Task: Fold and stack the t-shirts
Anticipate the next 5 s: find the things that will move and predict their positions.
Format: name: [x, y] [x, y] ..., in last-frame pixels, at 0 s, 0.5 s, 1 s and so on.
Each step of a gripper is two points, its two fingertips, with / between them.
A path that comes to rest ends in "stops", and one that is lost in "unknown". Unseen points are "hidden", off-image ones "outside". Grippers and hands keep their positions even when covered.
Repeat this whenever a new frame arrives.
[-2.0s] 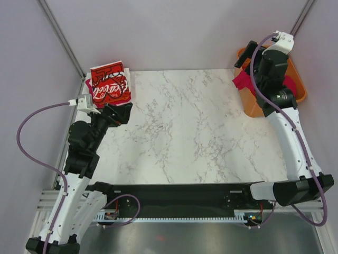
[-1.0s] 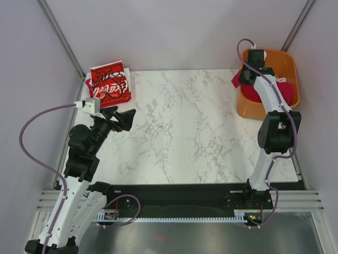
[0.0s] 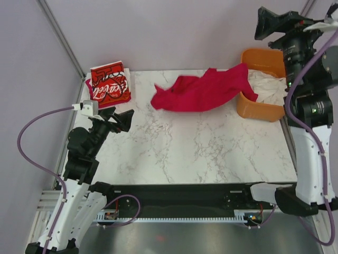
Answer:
crimson t-shirt: [205, 92] [204, 103] [206, 102] [204, 102] [205, 102] [200, 104] [173, 118] [160, 128] stops
robot's left gripper: [115, 106]/[132, 109] [125, 109]/[141, 113] [125, 109]/[140, 113] [121, 109]/[137, 112] [114, 114]/[132, 113] [114, 114]/[132, 113] [111, 116]/[129, 113] [114, 125]/[130, 119] [111, 150]/[122, 138] [119, 142]/[119, 142] [121, 143]/[121, 143]
robot's right gripper: [259, 8]/[285, 11] [200, 95]/[216, 96] [195, 112]/[195, 112] [163, 110]/[163, 110] [172, 116]/[187, 114] [183, 116]/[188, 115] [150, 131]/[150, 131] [166, 116]/[180, 114] [185, 102]/[200, 102] [183, 97]/[196, 98] [196, 113]/[208, 113]

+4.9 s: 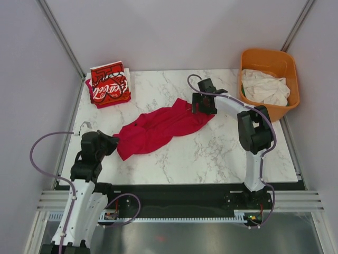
crimson t-shirt: [161, 128] [164, 131] [170, 137] [172, 138] [171, 138] [166, 137] [164, 126] [173, 149] [158, 129] [175, 130] [177, 131]
robot's left gripper: [118, 138]/[118, 138] [122, 149]/[122, 149] [119, 146]/[119, 146] [119, 145]/[119, 145] [119, 145]/[119, 145] [116, 140]/[116, 140] [72, 109]/[72, 109] [59, 115]/[59, 115] [113, 45]/[114, 45] [122, 88]/[138, 85] [143, 158]/[155, 155]
robot's right gripper: [195, 113]/[208, 113] [204, 110]/[204, 110] [216, 128]/[233, 134] [208, 126]/[222, 130] [204, 131]/[212, 131] [212, 123]/[212, 123] [272, 88]/[272, 88] [310, 111]/[310, 111] [237, 79]/[244, 82] [225, 93]/[243, 101] [217, 112]/[234, 118]

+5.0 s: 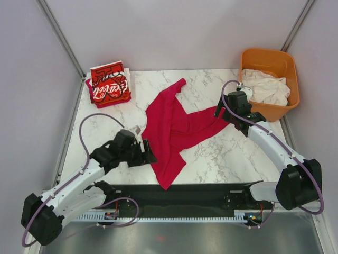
crimson t-shirt: [177, 131] [177, 131] [177, 130] [175, 128] [174, 126] [174, 126] [172, 125] [166, 119] [156, 116] [177, 161] [184, 142]
robot's left gripper: [144, 162]/[157, 160] [152, 172]/[165, 168] [160, 167]/[160, 167] [140, 151]/[140, 151] [131, 146]/[131, 146] [130, 147]/[130, 147] [130, 147]/[130, 147] [126, 138]/[126, 138] [78, 107]/[78, 107] [73, 123]/[73, 123] [144, 77]/[144, 77]
robot's right gripper: [217, 112]/[234, 117] [218, 112]/[235, 117] [218, 120]/[234, 125] [223, 128]/[237, 135] [225, 124]/[234, 130] [225, 129]/[235, 134] [227, 130]/[231, 132] [230, 125]/[230, 125] [270, 76]/[270, 76] [305, 103]/[305, 103] [241, 92]/[242, 92]

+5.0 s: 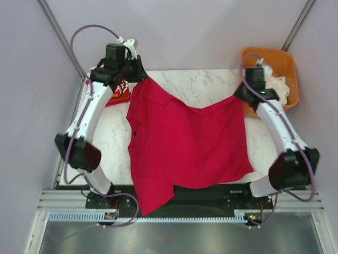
crimson t-shirt: [184, 142] [179, 132] [178, 132] [180, 135] [182, 139] stops
robot's left gripper: [144, 76]/[147, 76] [131, 85]/[145, 79] [129, 118]/[144, 113] [134, 139]/[147, 132] [132, 150]/[145, 144] [128, 149]/[141, 140] [142, 93]/[150, 86] [144, 100]/[151, 94] [144, 101]/[151, 96] stops
robot's right gripper: [237, 92]/[241, 94] [226, 70]/[242, 78] [204, 118]/[220, 121] [201, 134]/[215, 138] [205, 142]/[219, 147] [206, 128]/[220, 133] [197, 124]/[212, 128] [197, 127]/[212, 130] stops

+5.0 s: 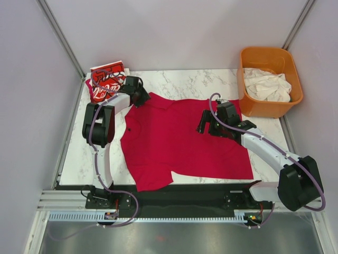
robot's left gripper: [144, 103]/[150, 98] [148, 98]/[148, 98] [149, 91]/[149, 91] [156, 71]/[163, 62] [147, 77]/[156, 67] [151, 149]/[163, 144] [154, 177]/[171, 173] [121, 185]/[137, 177] [136, 186]/[150, 178] [139, 188]/[150, 183] [152, 176]/[152, 176]
robot's right gripper: [197, 129]/[212, 132] [197, 130]/[212, 133] [197, 130]/[213, 132] [198, 130]/[213, 133] [205, 125]/[221, 128] [205, 123]/[221, 127] [205, 127]/[220, 131] [204, 129]/[219, 133] [203, 130]/[217, 134] [203, 130]/[217, 134] [215, 128]/[230, 134]

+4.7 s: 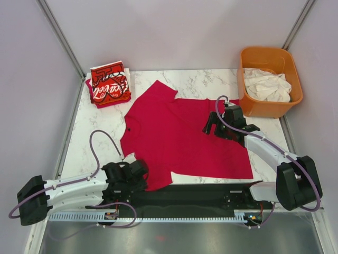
crimson t-shirt: [182, 138] [184, 136] [185, 134] [186, 134] [186, 134] [186, 131] [185, 125] [182, 121] stops
robot's left gripper: [146, 187]/[146, 187] [152, 166]/[152, 166] [155, 152]/[155, 152] [155, 152]/[155, 152] [155, 151]/[155, 151] [154, 148]/[154, 148] [145, 143]/[145, 143] [147, 122]/[147, 122] [139, 108]/[154, 103] [127, 128]/[141, 122] [127, 134]/[140, 128]
robot's right gripper: [203, 130]/[218, 134] [227, 135]/[242, 145] [242, 161]/[252, 174] [243, 167]/[248, 173] [233, 171]/[238, 176] [237, 169]/[237, 169] [241, 148]/[241, 148] [236, 129]/[236, 130] [230, 121]/[241, 133] [232, 125]/[246, 136] [227, 136]/[241, 145]

